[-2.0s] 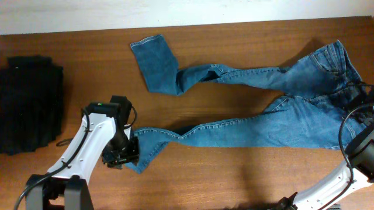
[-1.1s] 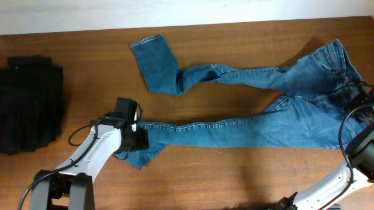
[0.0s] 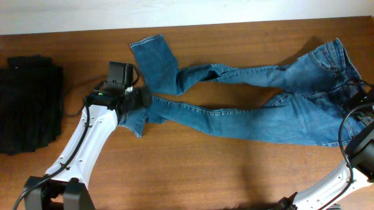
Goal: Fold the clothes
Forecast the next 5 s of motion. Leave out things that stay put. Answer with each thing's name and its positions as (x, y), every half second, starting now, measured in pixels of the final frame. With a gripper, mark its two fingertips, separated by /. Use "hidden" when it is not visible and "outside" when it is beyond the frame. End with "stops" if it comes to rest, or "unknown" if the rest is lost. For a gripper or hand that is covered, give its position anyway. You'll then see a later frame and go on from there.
blue jeans: (263, 96) (263, 96) (263, 96) (263, 96) (261, 96) (254, 96) (249, 97) (248, 98) stops
robot's left gripper: (117, 102)/(145, 97) (117, 131)/(143, 118) (119, 141)/(140, 124) (123, 138)/(138, 125) (127, 136)/(127, 136) (91, 116)/(91, 116) (80, 121)/(81, 121) (85, 139)/(92, 136) (65, 123)/(91, 109) (101, 117)/(127, 105) (111, 135)/(136, 125)
robot's right gripper: (352, 112)/(352, 113) (351, 111)/(351, 111) (351, 110)/(351, 111) (351, 110)/(351, 111) (351, 110)/(351, 111) (351, 111)/(352, 111) (352, 111)/(352, 111) (352, 111)/(352, 111) (346, 105)/(361, 117) (322, 96)/(337, 107) (320, 117)/(326, 121)

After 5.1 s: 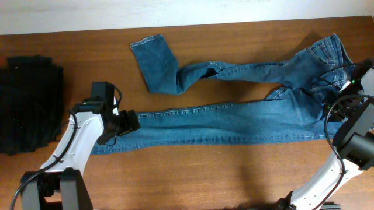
robot's left gripper: (111, 136)/(136, 125) (110, 139)/(134, 128) (105, 138)/(130, 128) (95, 139)/(114, 128) (83, 137)/(106, 123) (72, 100)/(99, 87) (117, 117)/(143, 113) (119, 105)/(146, 102) (124, 110)/(150, 105) stops
robot's right gripper: (322, 119)/(326, 121) (328, 125)/(328, 125) (332, 133)/(332, 133) (332, 134)/(332, 134) (332, 134)/(332, 134) (345, 114)/(352, 122) (287, 76)/(298, 80) (263, 71)/(276, 72) (267, 73)/(286, 74) (275, 74)/(298, 76) (320, 50)/(332, 54)

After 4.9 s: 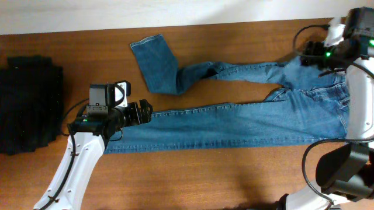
robot's left gripper: (125, 112)/(150, 107) (125, 112)/(150, 107) (125, 112)/(150, 107) (125, 112)/(150, 107) (125, 112)/(150, 107) (125, 112)/(150, 107) (125, 111)/(150, 106) (121, 99)/(147, 96) (133, 78)/(155, 73) (135, 87)/(157, 79) (134, 69)/(158, 63)
robot's right gripper: (306, 56)/(325, 60) (328, 55)/(328, 56) (318, 69)/(318, 69) (332, 75)/(332, 75) (319, 70)/(319, 70) (313, 71)/(313, 71) stops

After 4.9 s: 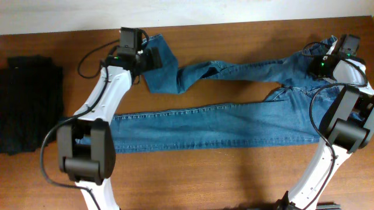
blue jeans: (244, 102) (244, 102) (244, 103) (241, 104) (239, 105) stops
robot's left gripper: (132, 63)/(157, 57) (138, 81)/(156, 77) (146, 80)/(146, 80) (116, 67)/(116, 67) (110, 76)/(110, 76) (113, 80)/(113, 80) (115, 71)/(115, 71) (105, 71)/(118, 64) (85, 72)/(109, 60) (87, 76)/(112, 74) (98, 81)/(120, 82)

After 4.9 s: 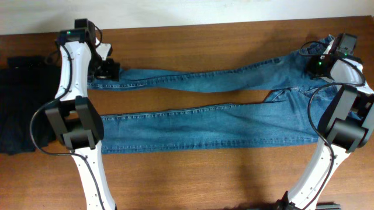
blue jeans: (236, 104) (236, 104) (236, 104) (236, 103) (237, 104) (237, 105) (235, 105) (232, 104) (229, 103) (227, 104) (231, 103)
robot's left gripper: (97, 79)/(119, 80) (101, 83)/(121, 85) (110, 83)/(115, 84) (104, 78)/(127, 80) (117, 78)/(125, 79) (119, 91)/(120, 91) (106, 94)/(106, 94) (98, 92)/(99, 92) (100, 96)/(101, 96) (72, 97)/(99, 95) (79, 72)/(106, 70)
robot's right gripper: (310, 70)/(310, 70) (310, 70)/(310, 70) (310, 70)/(310, 70) (310, 70)/(310, 70) (310, 70)/(310, 70) (310, 70)/(310, 70) (309, 69)/(309, 69) (305, 68)/(305, 68) (305, 68)/(305, 68) (305, 68)/(305, 68) (325, 73)/(325, 73)

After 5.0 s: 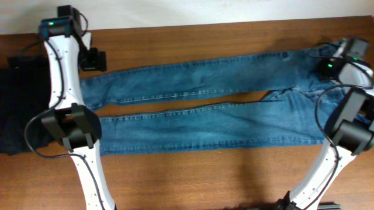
blue jeans: (231, 103) (245, 102) (244, 102) (238, 102) stops
robot's left gripper: (79, 72)/(106, 70) (91, 78)/(115, 75) (98, 90)/(119, 87) (87, 90)/(108, 87) (79, 91)/(101, 88) (64, 71)/(92, 65) (75, 71)/(105, 64) (112, 60)/(145, 60) (142, 105)/(171, 103) (113, 124)/(143, 116) (107, 137)/(133, 124)
robot's right gripper: (325, 73)/(325, 73) (338, 78)/(338, 78) (323, 70)/(335, 77) (306, 68)/(325, 74) (295, 57)/(320, 64) (312, 66)/(337, 78) (335, 82)/(358, 100) (359, 68)/outside (364, 79)/outside (332, 108)/(355, 133) (349, 109)/(368, 134)

